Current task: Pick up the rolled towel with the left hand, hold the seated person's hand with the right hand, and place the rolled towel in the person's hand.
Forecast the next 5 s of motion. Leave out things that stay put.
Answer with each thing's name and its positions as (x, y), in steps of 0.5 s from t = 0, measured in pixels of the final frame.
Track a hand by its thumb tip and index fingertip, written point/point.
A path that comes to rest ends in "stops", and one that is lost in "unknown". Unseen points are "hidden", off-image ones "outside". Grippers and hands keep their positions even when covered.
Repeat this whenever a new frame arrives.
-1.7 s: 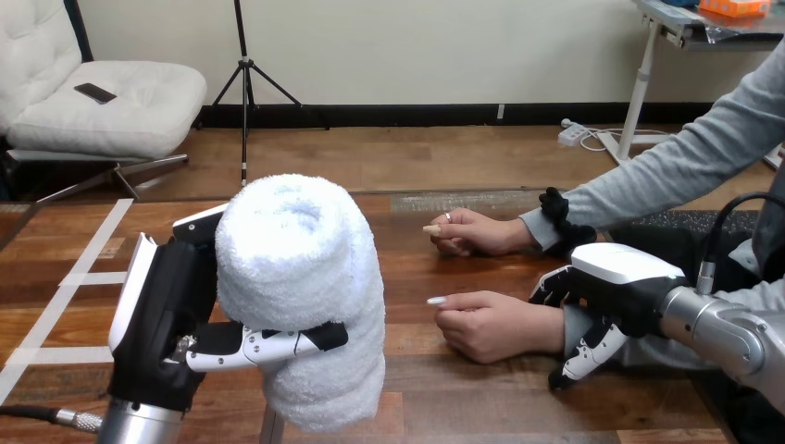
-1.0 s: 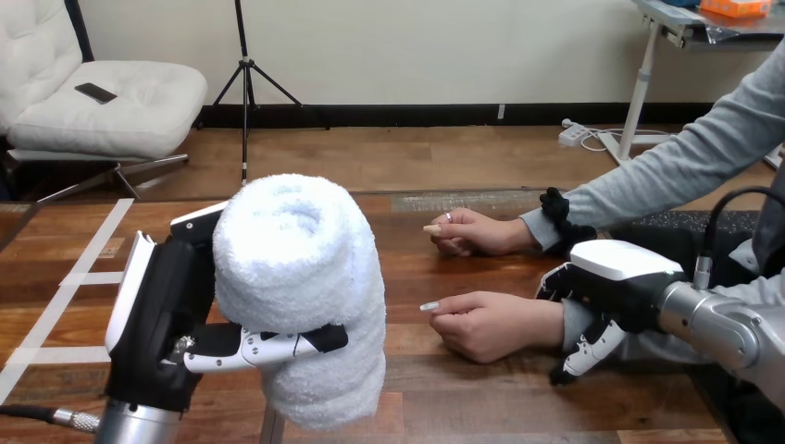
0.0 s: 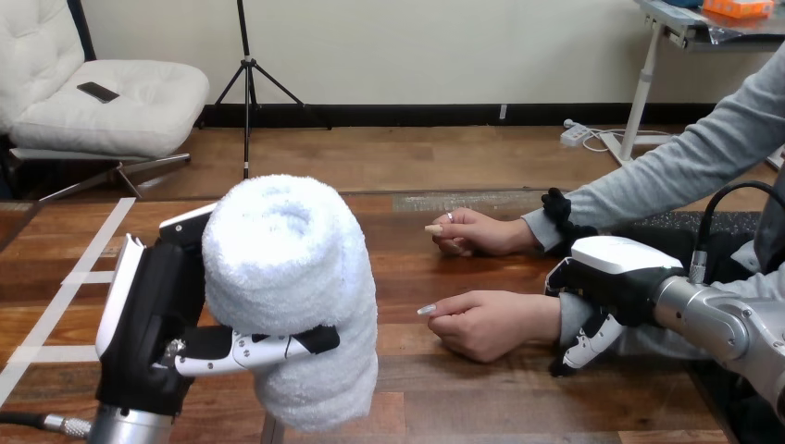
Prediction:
right robot hand: (554, 372)/(546, 297) (555, 367)/(546, 296) (556, 363)/(546, 295) (552, 356)/(544, 294) (549, 352)/(544, 293) (548, 351)/(543, 292) (548, 350)/(543, 290) (548, 348)/(543, 286) (548, 345)/(543, 284) (547, 341)/(543, 280) (544, 335)/(542, 273)
human hand on the left: (421, 312)/(429, 325) (420, 313)/(428, 326) (418, 314)/(427, 326) (418, 315)/(427, 328) (417, 316)/(426, 329) (417, 313)/(426, 327) (417, 309)/(425, 322) (419, 301)/(424, 317) (420, 295)/(424, 313) (420, 288)/(423, 307) (418, 279)/(420, 299)

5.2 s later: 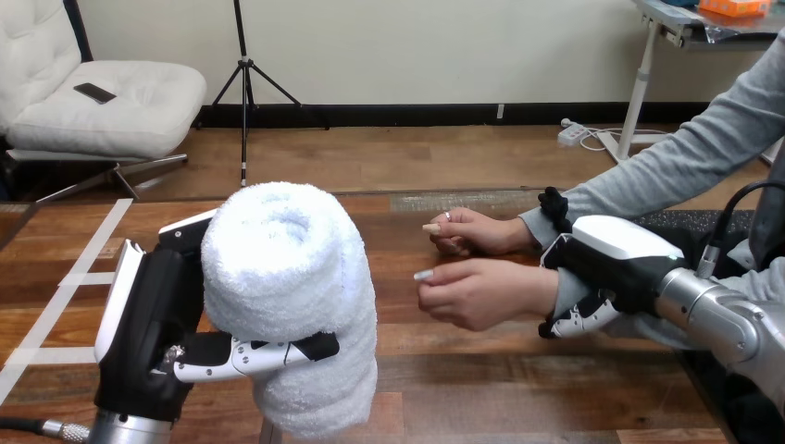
white rolled towel: (294, 309) (294, 309) (294, 308) (294, 302) (292, 281) (291, 256) (299, 240) (316, 233) (328, 239) (340, 245) (352, 244)
left robot hand: (335, 345)/(285, 233) (336, 345)/(285, 233) (336, 344)/(285, 232) (336, 337)/(286, 227) (332, 310)/(286, 206) (328, 281)/(286, 183) (334, 258)/(298, 170) (349, 247)/(320, 167) (360, 248)/(334, 175) (371, 250)/(347, 184) (383, 247)/(360, 181)
right robot hand: (542, 331)/(541, 270) (541, 324)/(541, 261) (540, 319)/(540, 257) (538, 316)/(539, 253) (537, 314)/(538, 251) (534, 314)/(535, 250) (531, 315)/(532, 252) (527, 319)/(528, 255) (527, 324)/(527, 258) stops
human hand on the left: (417, 276)/(420, 296) (420, 259)/(416, 277) (418, 251)/(414, 269) (417, 248)/(411, 263) (415, 247)/(407, 263) (411, 248)/(398, 272) (406, 249)/(383, 288) (402, 247)/(376, 303) (403, 250)/(372, 307) (403, 253)/(369, 311) (406, 251)/(361, 306)

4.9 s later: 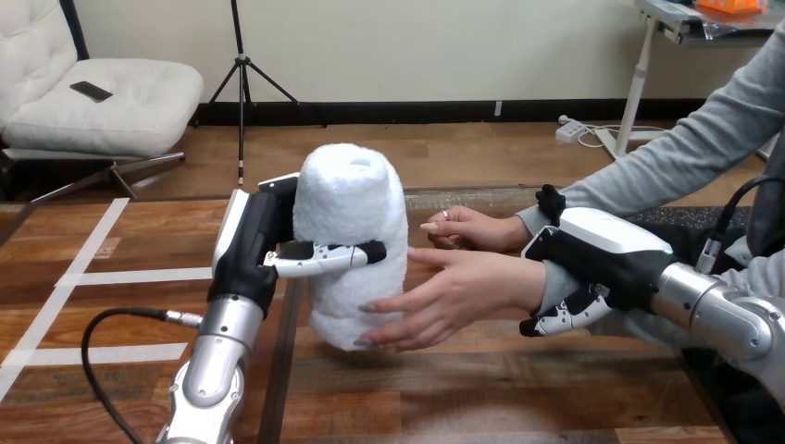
white rolled towel: (352, 247) (355, 234) (361, 223) (380, 220) (384, 216) (388, 214) (392, 211) (393, 211) (395, 211) (399, 212) (407, 206)
left robot hand: (383, 250)/(359, 184) (386, 237)/(362, 170) (392, 227)/(367, 159) (412, 227)/(383, 158) (417, 223)/(386, 156) (421, 221)/(389, 155) (426, 219)/(392, 155) (427, 218)/(393, 155) (428, 219)/(394, 155) (425, 219)/(395, 155) (419, 208)/(398, 147)
human hand on the left: (406, 253)/(362, 308) (407, 245)/(358, 299) (413, 245)/(356, 298) (423, 244)/(364, 289) (427, 242)/(365, 283) (430, 238)/(370, 279) (432, 234)/(374, 274) (433, 233)/(376, 274) (435, 233)/(378, 274) (439, 233)/(382, 275) (443, 228)/(383, 267)

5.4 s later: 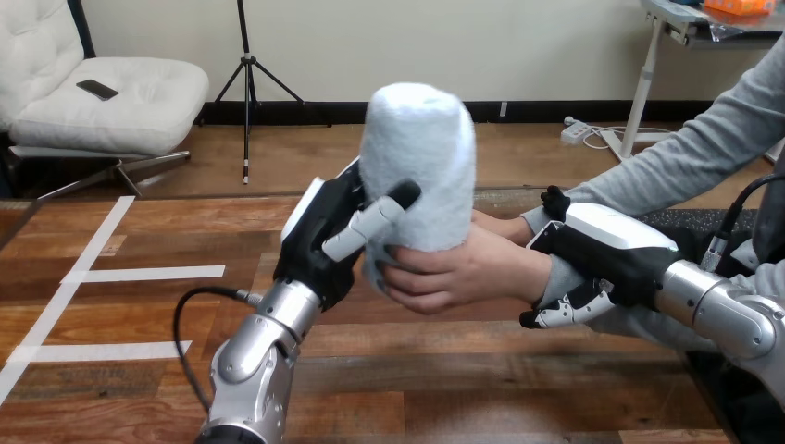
white rolled towel: (417, 193) (425, 188) (429, 188) (425, 195) (420, 201) (416, 199) (416, 200) (417, 210) (417, 219) stops
left robot hand: (415, 188)/(402, 131) (395, 169)/(404, 114) (367, 154)/(400, 105) (341, 151)/(390, 110) (335, 153)/(383, 117) (335, 152)/(379, 119) (345, 155)/(379, 118) (357, 169)/(380, 120) (338, 198)/(364, 129) (315, 225)/(339, 144) (281, 240)/(303, 150)
right robot hand: (522, 320)/(526, 254) (522, 320)/(526, 254) (521, 321)/(526, 254) (514, 323)/(524, 254) (503, 323)/(515, 249) (498, 305)/(504, 242) (498, 292)/(498, 237) (513, 262)/(503, 226) (528, 241)/(513, 201) (538, 223)/(515, 177) (549, 218)/(509, 158)
human hand on the left: (449, 220)/(386, 250) (454, 220)/(389, 249) (457, 222)/(391, 252) (454, 226)/(390, 259) (450, 228)/(388, 265) (446, 224)/(384, 262) (446, 226)/(384, 264) (446, 237)/(385, 277) (447, 243)/(388, 286) stops

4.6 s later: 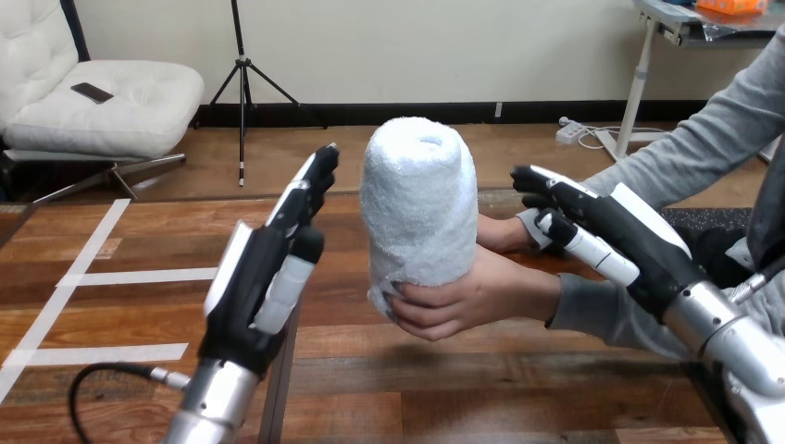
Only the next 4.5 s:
white rolled towel: (420, 222) (420, 222) (421, 227) (418, 233) stops
left robot hand: (310, 231)/(332, 147) (273, 243)/(296, 151) (240, 281)/(265, 175) (222, 300)/(256, 186) (220, 302)/(266, 184) (222, 298)/(280, 180) (224, 295)/(295, 175) (230, 293)/(303, 176) stops
right robot hand: (540, 220)/(514, 172) (551, 217)/(508, 155) (573, 226)/(512, 142) (627, 234)/(524, 135) (640, 252)/(520, 146) (643, 273)/(512, 162) (646, 294)/(504, 177) stops

